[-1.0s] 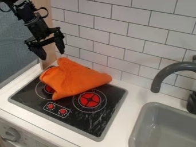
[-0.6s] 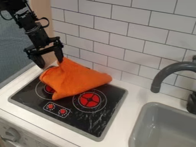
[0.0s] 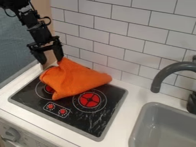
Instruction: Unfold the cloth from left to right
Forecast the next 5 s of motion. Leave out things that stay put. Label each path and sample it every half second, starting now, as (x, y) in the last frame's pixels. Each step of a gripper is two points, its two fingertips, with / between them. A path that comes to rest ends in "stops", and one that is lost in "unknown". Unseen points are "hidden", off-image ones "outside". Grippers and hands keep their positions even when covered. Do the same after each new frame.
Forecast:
orange cloth: (73, 79) (73, 79) (74, 79) (75, 80) (75, 80) (76, 81) (77, 86) (79, 90) (80, 92) (81, 94) (81, 96)
black robot gripper: (44, 64)/(60, 60) (50, 65)/(65, 65) (58, 68)/(70, 68) (63, 68)/(71, 69) (63, 66)/(70, 68) (68, 67)/(74, 71) (69, 81)/(75, 86) (68, 92)/(76, 99) (64, 96)/(76, 106) (61, 100)/(76, 113) (61, 95)/(77, 109)

